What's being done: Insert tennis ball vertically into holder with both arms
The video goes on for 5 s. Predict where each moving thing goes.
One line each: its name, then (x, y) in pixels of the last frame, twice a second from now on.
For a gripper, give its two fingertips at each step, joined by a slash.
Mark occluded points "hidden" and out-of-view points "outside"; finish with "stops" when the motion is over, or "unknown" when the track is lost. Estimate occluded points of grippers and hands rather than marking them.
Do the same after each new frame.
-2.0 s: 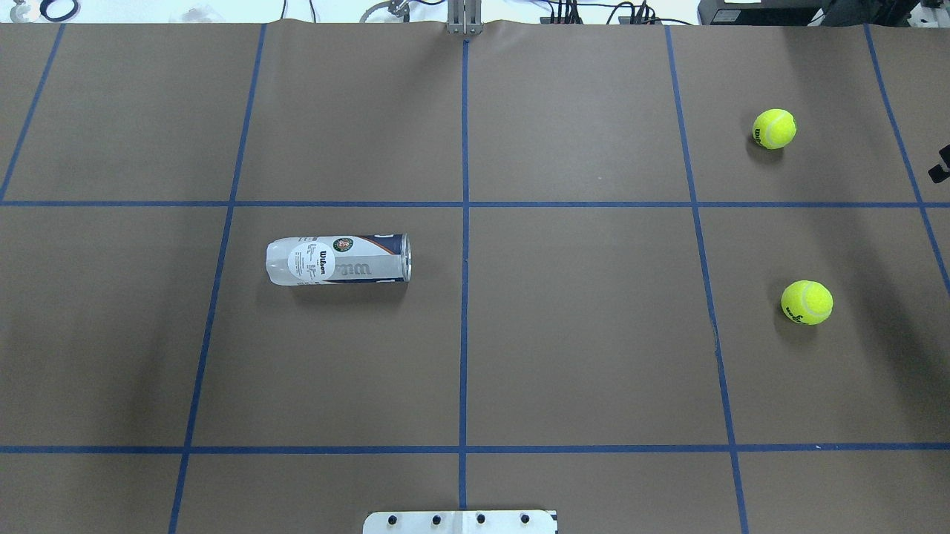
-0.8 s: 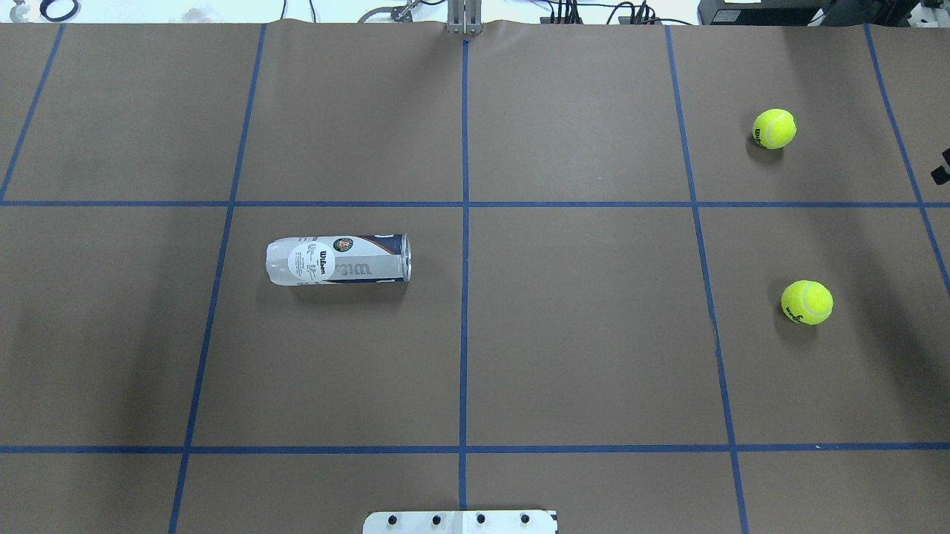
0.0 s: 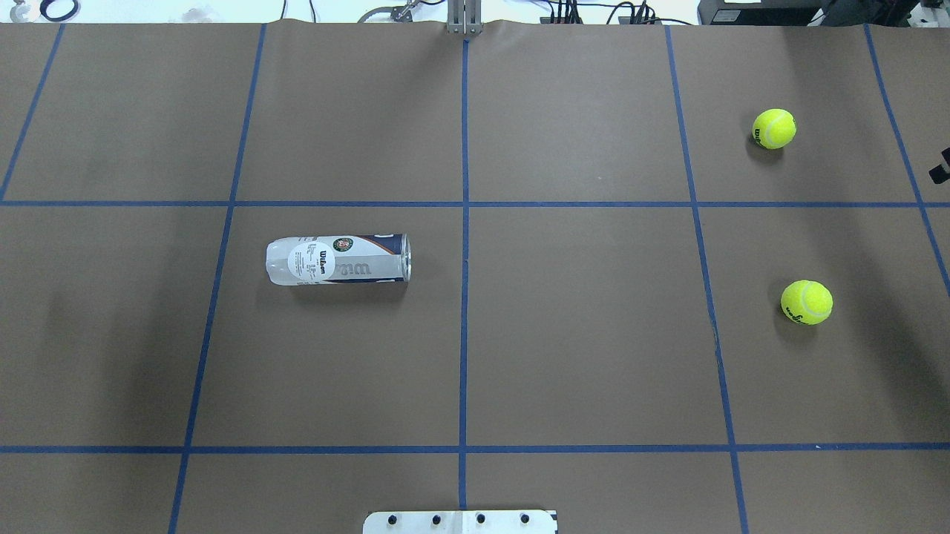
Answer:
robot's left gripper: outside outside outside outside/(26, 100) (138, 90)/(181, 113) (285, 126)/(323, 158) (356, 175)/(383, 217) (373, 183)/(387, 231) (396, 197)/(401, 247) (405, 214)/(403, 262) (405, 230)/(402, 277)
robot's right gripper: (932, 179)/outside (934, 182)/outside (938, 189)/outside (941, 191)/outside (944, 198)/outside stops

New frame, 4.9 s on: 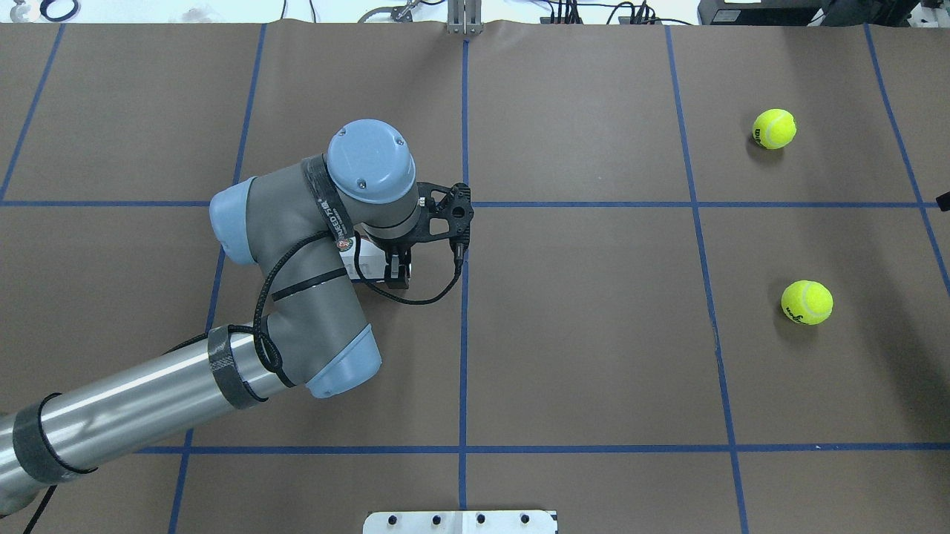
clear tennis ball can: (338, 260) (338, 260) (338, 260) (338, 260) (338, 260) (351, 250) (393, 214) (452, 171) (484, 181) (482, 192) (473, 202)
robot's left gripper: (404, 227)/(402, 274) (406, 235)/(403, 285) (407, 234)/(404, 285) (405, 235)/(402, 285) (404, 234)/(401, 284) (413, 228)/(412, 271) (444, 163)/(455, 209) (471, 107)/(503, 150) (480, 122)/(521, 158) (458, 147)/(499, 180) (447, 154)/(488, 189)
robot's right gripper: (941, 205)/outside (940, 205)/outside (940, 205)/outside (940, 205)/outside (940, 205)/outside (940, 205)/outside (939, 203)/outside (936, 198)/outside (895, 190)/(944, 188) (856, 194)/(904, 197) (843, 201)/(891, 204)

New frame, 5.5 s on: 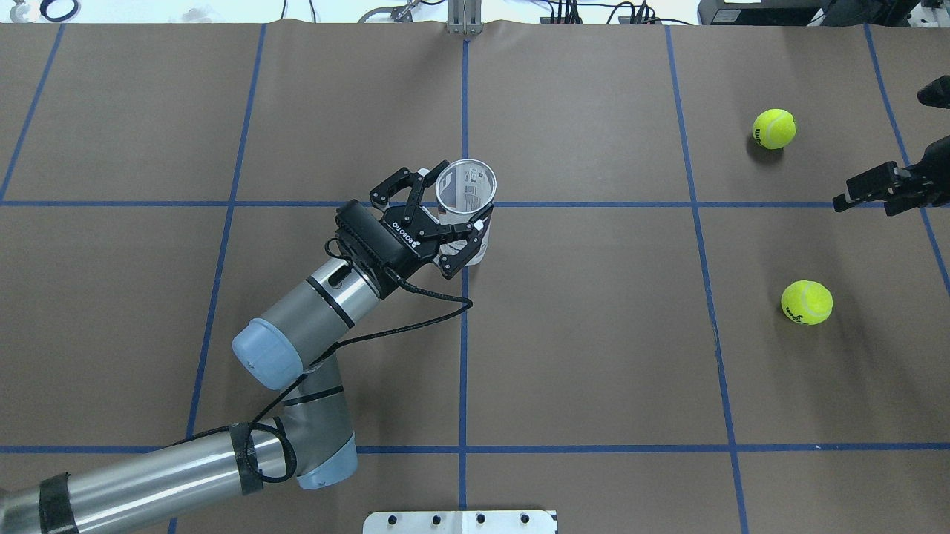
yellow tennis ball: (806, 303) (806, 303) (806, 303) (806, 303) (806, 303) (806, 303) (804, 302) (794, 300) (767, 285) (706, 246) (649, 212)
robot's left gripper: (450, 166)/(489, 204) (453, 173)/(491, 212) (457, 175)/(495, 214) (462, 179)/(500, 218) (465, 178)/(504, 217) (466, 178)/(504, 217) (466, 178)/(504, 217) (465, 177)/(504, 217) (465, 175)/(504, 213) (460, 177)/(500, 214) (456, 179)/(497, 218)
robot's right gripper: (836, 206)/(884, 209) (832, 207)/(880, 211) (817, 213)/(866, 219) (802, 246)/(852, 253) (787, 285)/(838, 287) (782, 299)/(834, 298) (778, 301)/(827, 300) (779, 302)/(815, 301) (749, 285)/(784, 286) (680, 239)/(716, 248) (625, 203)/(666, 216)

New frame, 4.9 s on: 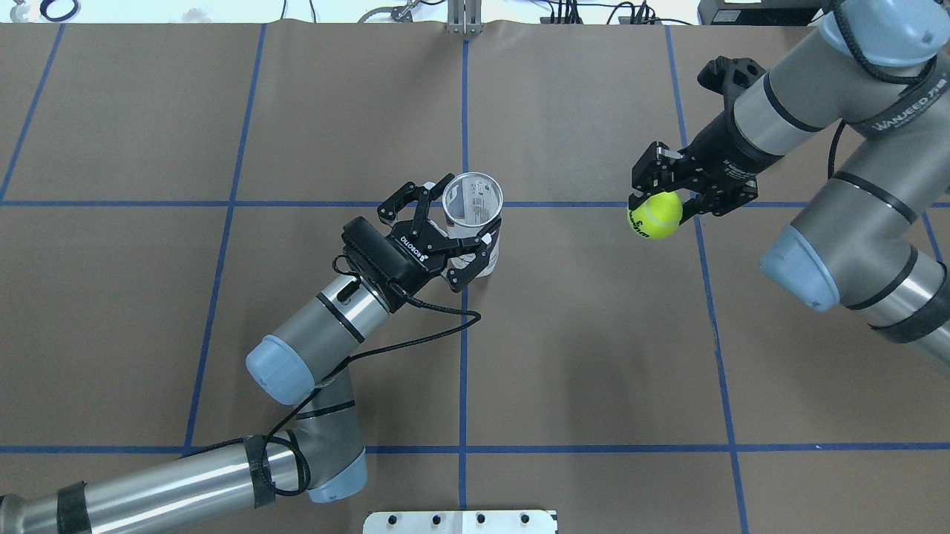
yellow tennis ball: (655, 214) (618, 203) (581, 192) (543, 181) (509, 178) (485, 179) (478, 185) (475, 214) (472, 249) stops
robot's right gripper: (632, 207)/(672, 220) (583, 184)/(625, 202) (541, 176)/(584, 196) (514, 168)/(559, 188) (486, 166)/(532, 185) (461, 169)/(506, 188) (454, 178)/(499, 196) (447, 174)/(508, 197) (448, 172)/(511, 197) (514, 154)/(573, 178) (609, 126)/(666, 146)

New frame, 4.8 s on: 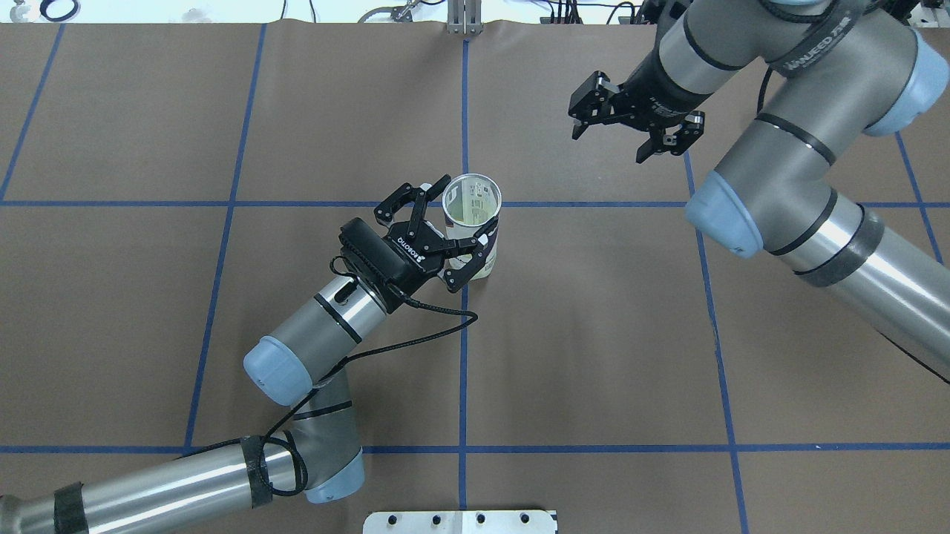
yellow tennis ball: hidden (773, 129) (773, 129) (773, 129) (774, 129) (775, 129) (776, 129) (757, 119) (697, 118) (604, 154) (511, 190)
robot's right gripper: (572, 137)/(630, 159) (664, 106)/(720, 123) (728, 102)/(782, 111) (742, 117)/(795, 122) (746, 127)/(799, 129) (747, 134)/(799, 134) (751, 135)/(795, 134) (745, 124)/(782, 124) (674, 115)/(711, 123) (559, 149)/(600, 168) (477, 183)/(522, 208)

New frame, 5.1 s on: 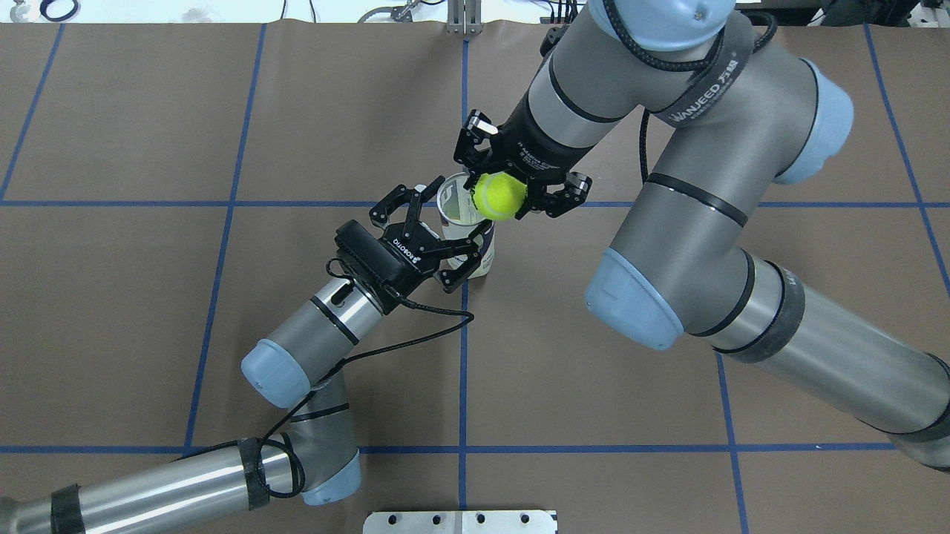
yellow tennis ball: (500, 194) (489, 193) (477, 192) (469, 191) (468, 193) (468, 211) (468, 224) stops
robot's left gripper: (447, 181)/(489, 219) (447, 181)/(489, 218) (446, 181)/(489, 219) (446, 181)/(488, 219) (447, 181)/(489, 218) (448, 181)/(490, 218) (448, 179)/(491, 217) (437, 176)/(486, 218) (393, 174)/(444, 217) (349, 170)/(401, 208) (279, 132)/(335, 157)
robot's right gripper: (472, 186)/(517, 211) (452, 189)/(496, 214) (451, 189)/(495, 213) (443, 183)/(487, 207) (444, 182)/(488, 206) (436, 174)/(498, 208) (444, 164)/(505, 198) (457, 154)/(518, 190) (477, 150)/(536, 185) (525, 133)/(584, 167) (614, 113)/(675, 137)

